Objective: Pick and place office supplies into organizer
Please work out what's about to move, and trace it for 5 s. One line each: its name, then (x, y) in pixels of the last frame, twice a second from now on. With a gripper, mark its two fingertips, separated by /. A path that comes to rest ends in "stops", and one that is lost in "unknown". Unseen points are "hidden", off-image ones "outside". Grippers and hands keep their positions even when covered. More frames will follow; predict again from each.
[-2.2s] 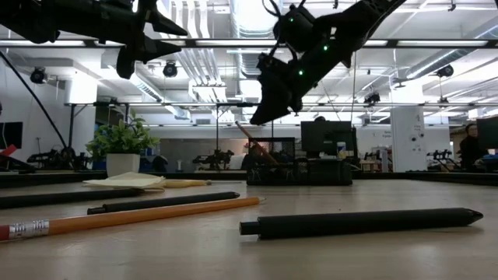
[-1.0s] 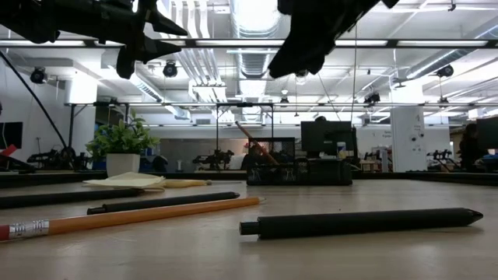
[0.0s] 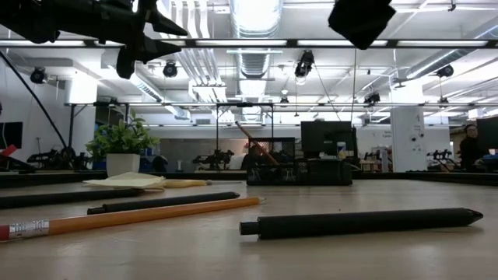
black pen: (362, 222) (362, 222) (362, 222) (362, 222) (362, 222) (362, 222) (362, 222) (362, 222) (366, 223) (372, 224) (374, 211)
robot's right gripper: (346, 8)/(334, 29) outside/(365, 26) outside/(356, 31) (361, 35)/(328, 72) (395, 167)/(356, 171) (412, 202)/(376, 198) (428, 231)/(388, 222) (431, 247)/(394, 237) (425, 248)/(412, 245) (428, 244)/(422, 243) (426, 223)/(421, 223)

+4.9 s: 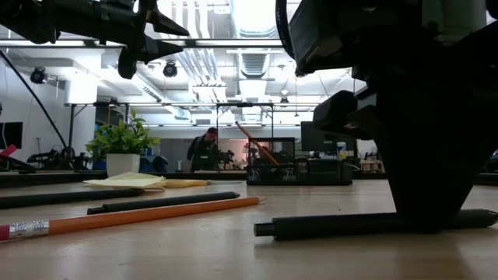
black pen: (377, 224) (362, 157) (313, 106) (272, 66) (265, 71) (259, 81) (259, 86) (256, 96) (254, 104) (257, 112) (262, 120)
robot's right gripper: (428, 231)/(423, 230) (398, 169)/(394, 169) (304, 87)/(303, 88) (281, 72)/(281, 73) (270, 78)/(271, 79) (263, 90)/(264, 90) (261, 89)/(262, 90) (257, 96)/(258, 97) (253, 107)/(253, 108) (261, 119)/(261, 119) (265, 129)/(265, 129)

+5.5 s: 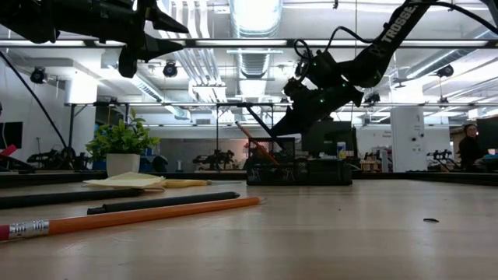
black pen: (266, 128) (266, 128) (267, 149) stops
robot's left gripper: (182, 39)/(187, 25) (182, 39)/(187, 25) (182, 39)/(187, 25) (182, 39)/(187, 25) (182, 39)/(187, 25) (182, 39)/(187, 25) (183, 38)/(188, 24) (184, 37)/(188, 22) (184, 37)/(188, 22) (187, 30)/(190, 14) (188, 26)/(189, 9)
robot's right gripper: (268, 134)/(268, 134) (268, 134)/(268, 134) (268, 134)/(269, 135) (267, 115)/(268, 116) (271, 60)/(271, 62) (308, 30)/(308, 34) (320, 27)/(320, 31) (300, 31)/(300, 35) (276, 24)/(275, 32) outside/(260, 8) (242, 0)/(235, 15)

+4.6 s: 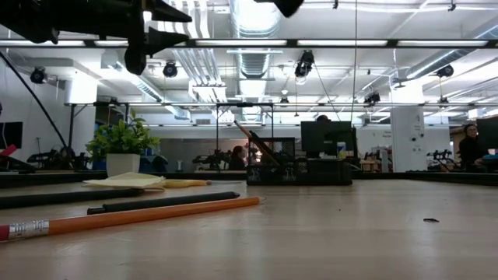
robot's right gripper: outside/(253, 0) (236, 1)/(229, 17) (205, 13)/(198, 32) (215, 84)/(202, 94) (209, 119)/(192, 121) (217, 182)/(198, 178) (223, 200)/(206, 195) (235, 210)/(217, 206) (235, 211)/(222, 208) (233, 213)/(231, 213) (231, 210)/(231, 210)

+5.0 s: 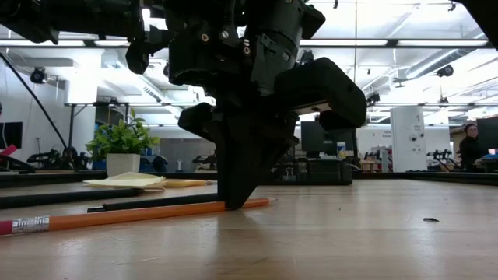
orange pencil with eraser: (135, 215) (139, 187) (135, 147) (132, 82) (156, 27) (203, 2) hidden hidden (245, 22) (250, 36) (261, 51)
robot's left gripper: (189, 26)/(190, 10) (189, 26)/(190, 10) (189, 26)/(190, 10) (186, 20)/(186, 3) (178, 9)/outside (175, 4)/outside (173, 1)/outside outside outside (170, 13)/outside (174, 24)/(178, 11)
robot's right gripper: (231, 210)/(231, 210) (228, 191)/(228, 191) (223, 154)/(222, 154) (205, 89)/(205, 89) (204, 44)/(204, 44) (205, 10)/(205, 10) outside outside (251, 12)/(251, 12) (256, 50)/(256, 50) (270, 68)/(270, 69)

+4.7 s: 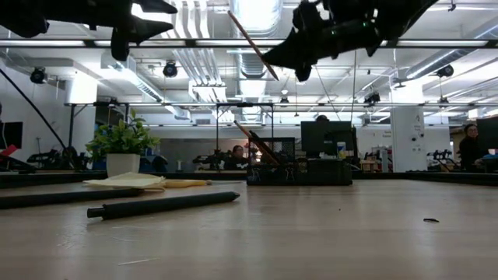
orange pencil with eraser: (254, 46) (266, 54) (258, 71) (249, 86) (249, 106) (250, 120) (251, 125) (251, 125) (251, 131) (251, 138) (251, 138)
robot's right gripper: (261, 59)/(261, 59) (271, 67)/(271, 67) (262, 79)/(262, 79) (255, 99)/(255, 99) (258, 126)/(258, 126) (261, 136)/(261, 136) (260, 134)/(261, 135) (262, 139)/(263, 139) (262, 138)/(263, 139) (263, 137)/(264, 137) (264, 127)/(264, 127)

